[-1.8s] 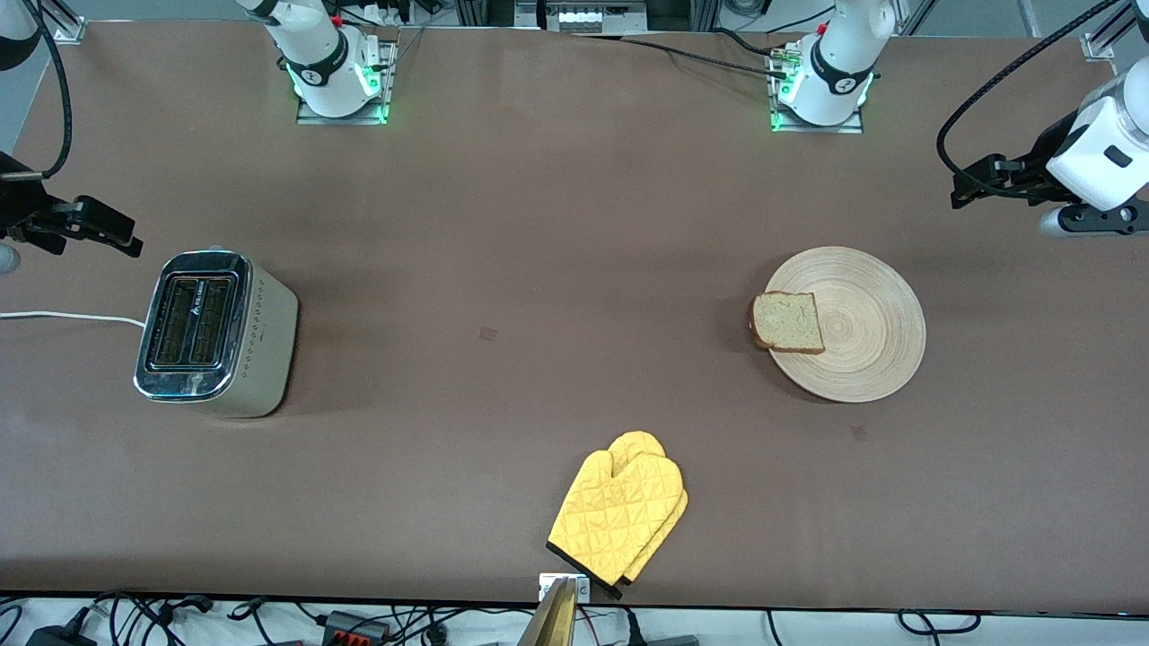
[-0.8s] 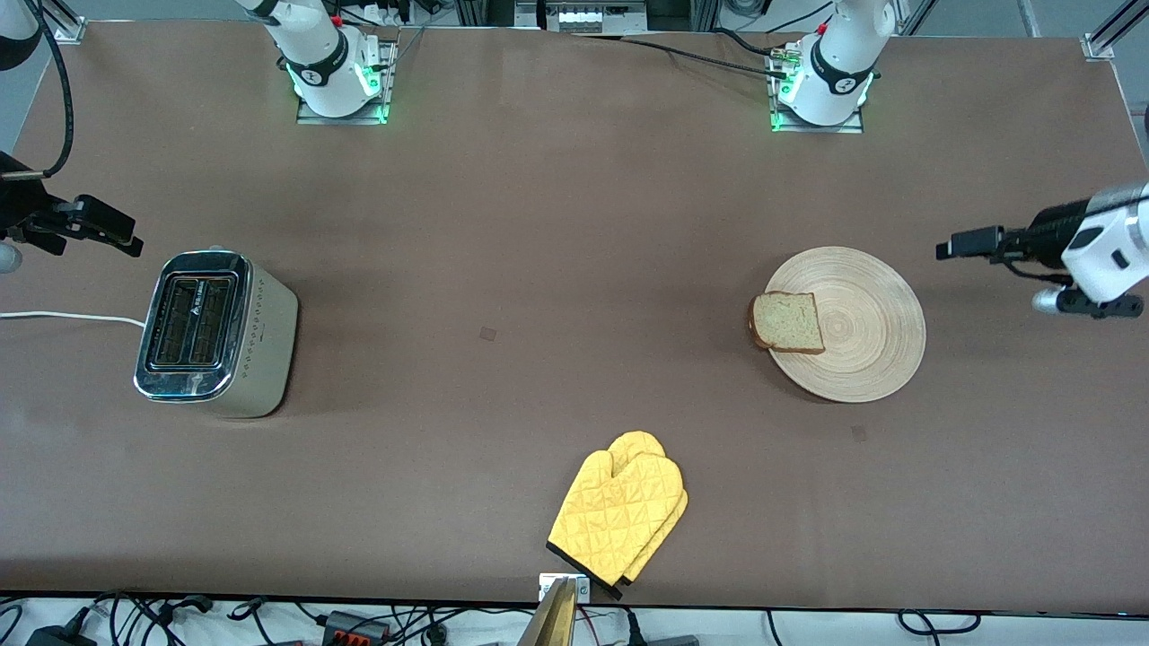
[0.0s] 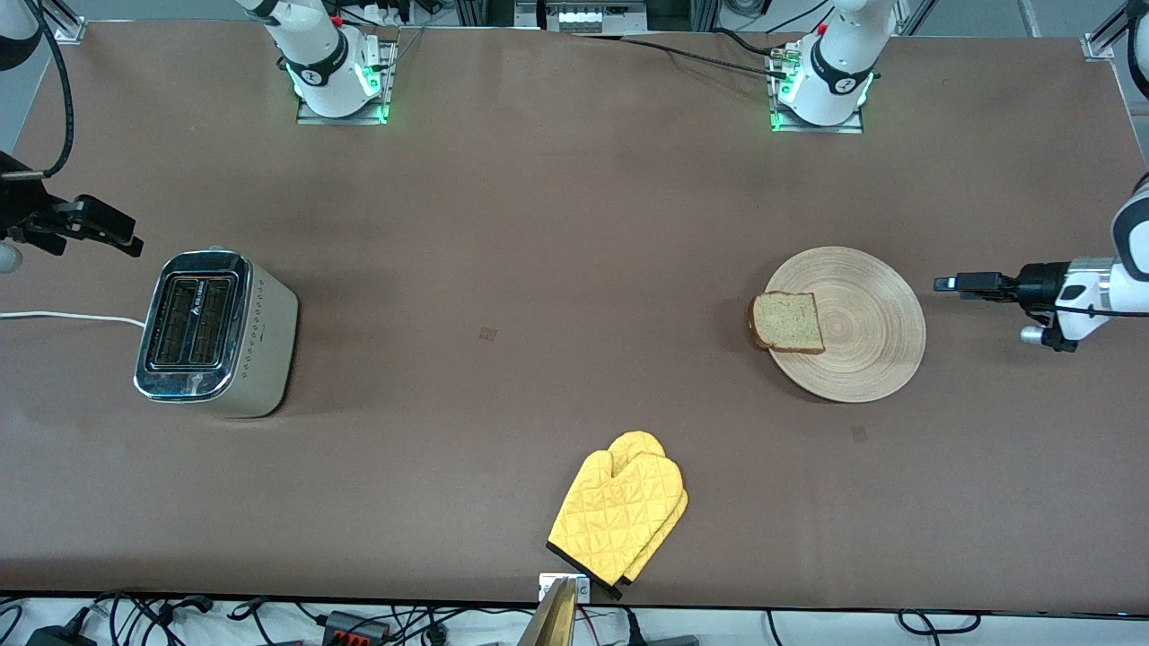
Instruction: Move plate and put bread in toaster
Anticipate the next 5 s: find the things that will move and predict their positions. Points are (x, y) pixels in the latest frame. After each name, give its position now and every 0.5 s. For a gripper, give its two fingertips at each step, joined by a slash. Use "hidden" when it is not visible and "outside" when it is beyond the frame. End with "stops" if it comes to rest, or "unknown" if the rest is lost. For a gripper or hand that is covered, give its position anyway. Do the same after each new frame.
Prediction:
round wooden plate: (844, 323) (844, 323) (844, 323) (840, 325) (833, 323) (782, 321) (679, 303) (590, 301) (541, 306) (520, 311) (519, 313)
slice of bread: (786, 321) (786, 321) (786, 321) (781, 323) (769, 323) (719, 316) (618, 293) (529, 291) (481, 300) (462, 306) (464, 309)
robot's left gripper: (935, 286)/(959, 294) (908, 291)/(929, 296) (893, 296)/(907, 298) (890, 299)/(894, 300) (889, 293)/(890, 293) (838, 297)/(839, 298) (740, 288)/(740, 289) (651, 286)/(652, 287) (604, 287)/(606, 287) (577, 289)/(580, 290) (578, 291)/(580, 291)

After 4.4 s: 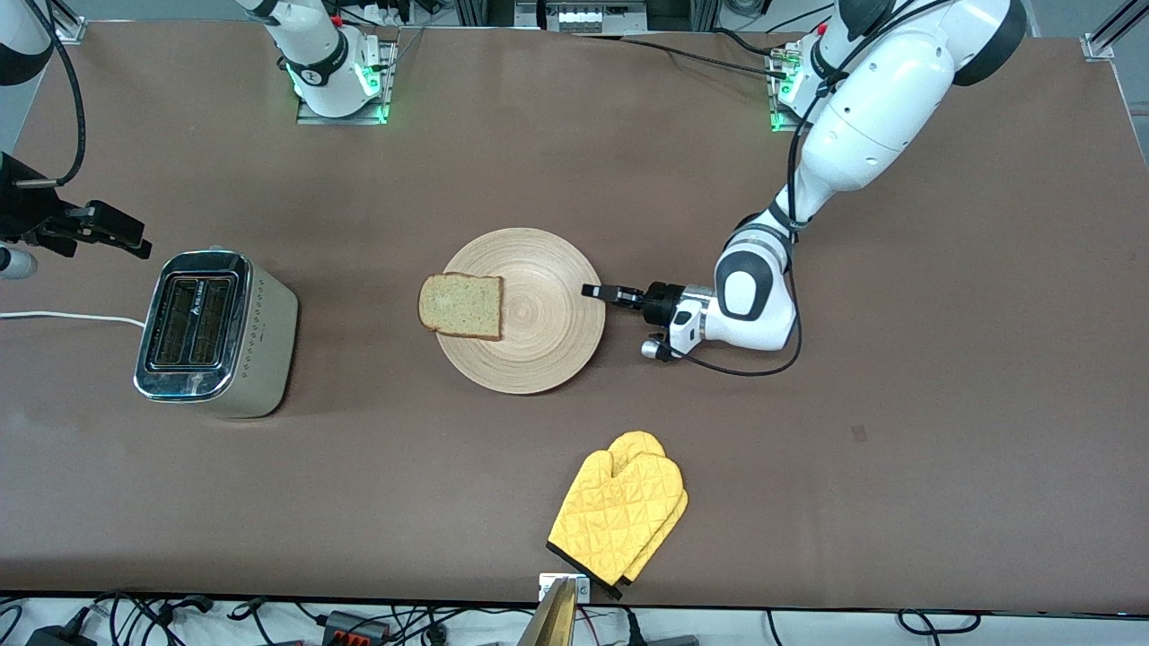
robot's left gripper: (581, 289)/(583, 290) (578, 291)/(580, 291) (577, 289)/(580, 290) (598, 303)/(607, 305) (683, 304)/(691, 304) (807, 290)/(826, 294) (896, 271)/(940, 278) (938, 232)/(1006, 235) (943, 249)/(1011, 250) (954, 260)/(1023, 258) (906, 252)/(974, 252)
robot's right gripper: (76, 250)/(145, 252) (76, 250)/(144, 252) (76, 250)/(144, 252) (80, 250)/(148, 252) (137, 257)/(200, 255) (252, 281)/(309, 277) (350, 290)/(399, 290) (402, 304)/(446, 305) (411, 304)/(452, 309) (421, 303)/(453, 306) (438, 303)/(443, 304)

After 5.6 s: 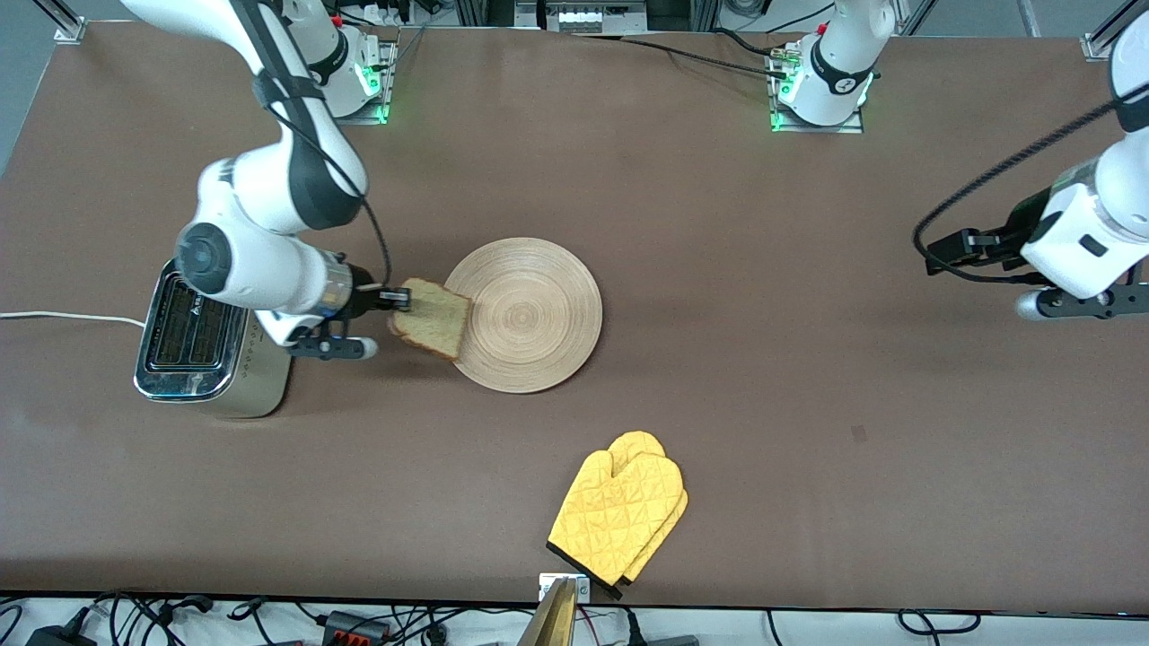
slice of bread: (431, 318) (284, 301) (178, 282) (165, 296) (172, 302) (180, 307) (187, 312) (190, 313) (202, 314) stops
robot's left gripper: (929, 267)/(999, 264) (932, 242)/(999, 239) (940, 239)/(1005, 235) (944, 242)/(1009, 238) (927, 230)/(993, 228) (921, 225)/(987, 224) (918, 224)/(984, 224) (918, 224)/(984, 224) (918, 225)/(984, 224) (916, 216)/(981, 216) (921, 226)/(988, 226)
robot's right gripper: (397, 305)/(402, 305) (246, 283)/(252, 284) (134, 267)/(142, 267) (126, 284)/(133, 284) (140, 292)/(147, 292) (152, 296)/(159, 296) (152, 303)/(159, 303) (162, 303)/(169, 303) (166, 304)/(182, 304) (107, 300)/(178, 302) (73, 293)/(150, 297)

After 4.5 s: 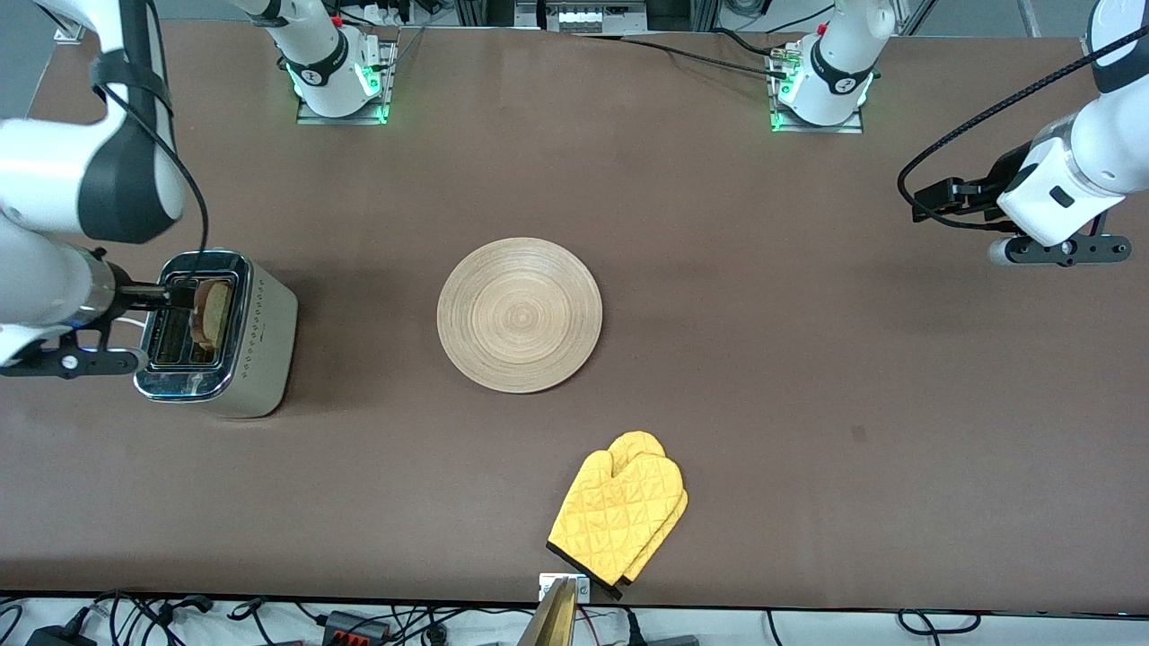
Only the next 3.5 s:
robot's left gripper: (915, 215)/(981, 215) (922, 229)/(988, 228) (931, 239)/(1003, 239) stops
robot's right gripper: (102, 299)/(176, 301) (72, 293)/(149, 297) (68, 294)/(140, 298) (40, 294)/(109, 298) (57, 270)/(126, 273) (70, 233)/(138, 236) stops

